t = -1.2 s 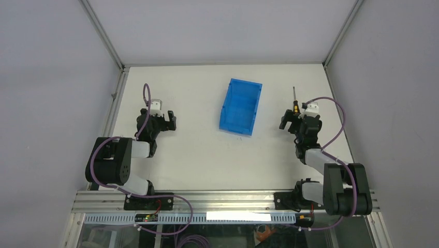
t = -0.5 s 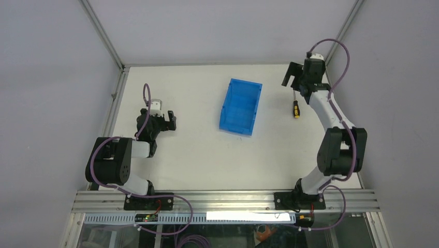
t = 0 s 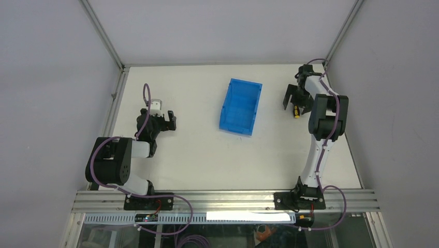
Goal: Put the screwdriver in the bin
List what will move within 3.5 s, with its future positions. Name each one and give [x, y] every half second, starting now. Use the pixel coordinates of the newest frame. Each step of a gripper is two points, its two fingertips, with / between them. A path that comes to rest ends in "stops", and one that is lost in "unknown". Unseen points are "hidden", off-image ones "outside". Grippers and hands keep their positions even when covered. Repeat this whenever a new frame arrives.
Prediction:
screwdriver with black and yellow handle: [296, 103] [298, 99] [281, 91] [256, 98] [240, 112] stops
right gripper: [285, 108]/[303, 113] [294, 106]/[300, 108] [276, 99]/[282, 101] [251, 105]/[258, 107] [234, 119]/[241, 120] [232, 111]/[246, 114] [256, 98]/[270, 103] [295, 101]/[307, 108]

